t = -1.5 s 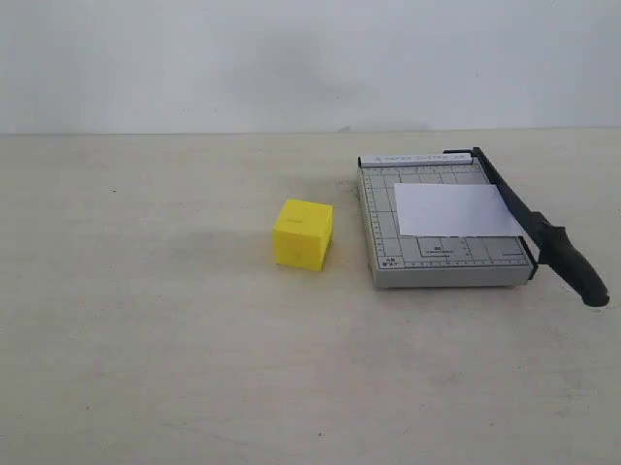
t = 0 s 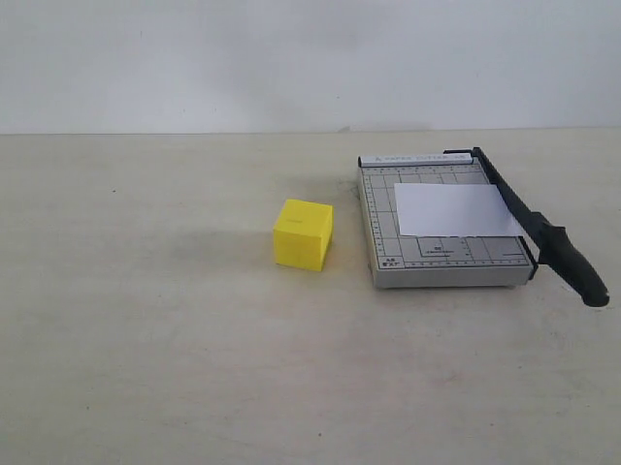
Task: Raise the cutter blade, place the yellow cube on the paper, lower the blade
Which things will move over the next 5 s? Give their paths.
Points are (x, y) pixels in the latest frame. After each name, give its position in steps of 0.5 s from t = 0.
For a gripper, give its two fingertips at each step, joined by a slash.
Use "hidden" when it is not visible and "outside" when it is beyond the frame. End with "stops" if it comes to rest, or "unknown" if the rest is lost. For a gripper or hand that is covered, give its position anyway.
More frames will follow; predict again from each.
black cutter blade with handle: (546, 236) (546, 236) (546, 236) (546, 236) (546, 236) (546, 236) (548, 232) (554, 208) (556, 180) stops
right gripper: outside outside (526, 266)/(543, 235) (527, 257)/(540, 230) (535, 276)/(553, 253) (532, 298)/(540, 293) (533, 291)/(540, 286) (541, 257)/(548, 251) (558, 219)/(567, 203) (568, 211)/(587, 172) outside

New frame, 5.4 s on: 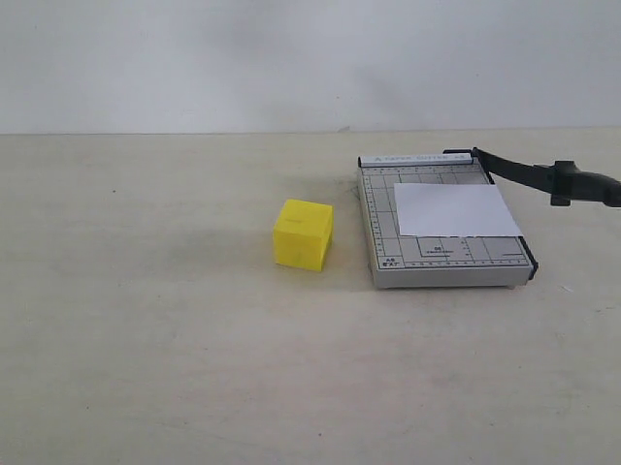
white paper sheet: (455, 210) (455, 210) (455, 210) (455, 210) (455, 210) (474, 210) (483, 210) (483, 210) (492, 205) stops
left gripper: outside outside outside (461, 220)/(458, 215) (459, 227)/(457, 223) (489, 246)/(486, 242) (493, 250)/(490, 246) (475, 243)/(472, 239) (489, 242)/(486, 238) (483, 183)/(480, 178) (410, 161)/(371, 153)

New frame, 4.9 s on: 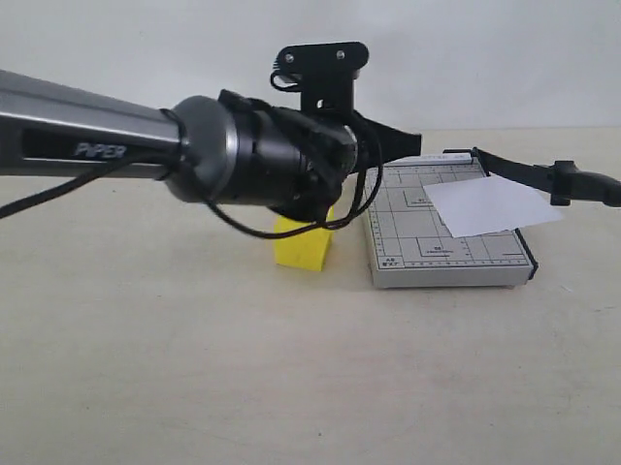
yellow cube: (303, 234) (303, 234) (303, 231) (305, 222) (307, 205) (341, 181) (471, 144) (472, 175) (456, 198) stops
left gripper: (419, 146)/(415, 143) (373, 220)/(194, 192) (368, 237)/(245, 216) (367, 238)/(273, 221) (371, 221)/(276, 204) (399, 200)/(312, 181) (503, 173)/(450, 151) (496, 198)/(450, 176) (476, 225)/(437, 196) (477, 224)/(431, 196) (479, 148)/(437, 123)

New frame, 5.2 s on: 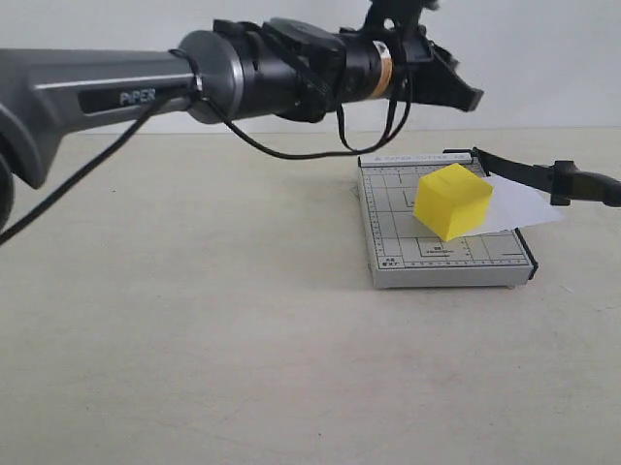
left gripper: (478, 101)/(443, 76) (345, 91)/(330, 82) (4, 78)/(1, 74) outside outside outside outside outside outside outside outside
right gripper: outside outside outside outside outside outside (562, 127)/(592, 108) outside outside outside (591, 115)/(592, 91)

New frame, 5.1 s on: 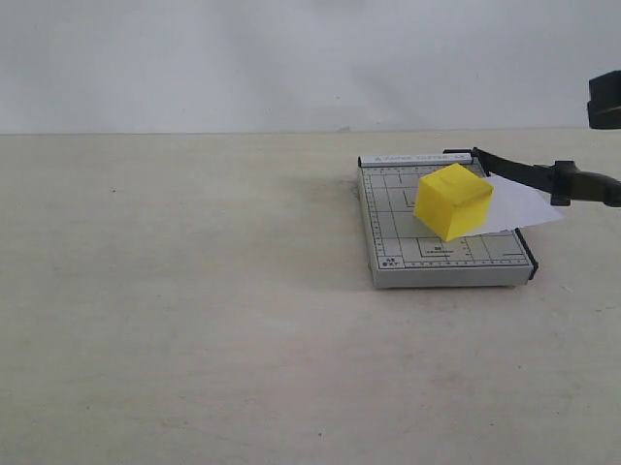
black cutter blade with handle: (556, 180) (556, 180) (556, 180) (554, 195) (549, 227) (543, 244) (542, 247) stops
right gripper: (591, 115)/(592, 91) (554, 137)/(559, 121) (548, 144)/(553, 137) (546, 170)/(550, 164) (536, 226)/(541, 219) (531, 252)/(536, 245) (529, 257)/(534, 251) (528, 262)/(533, 256) (533, 302)/(525, 285) (553, 287)/(541, 259) outside

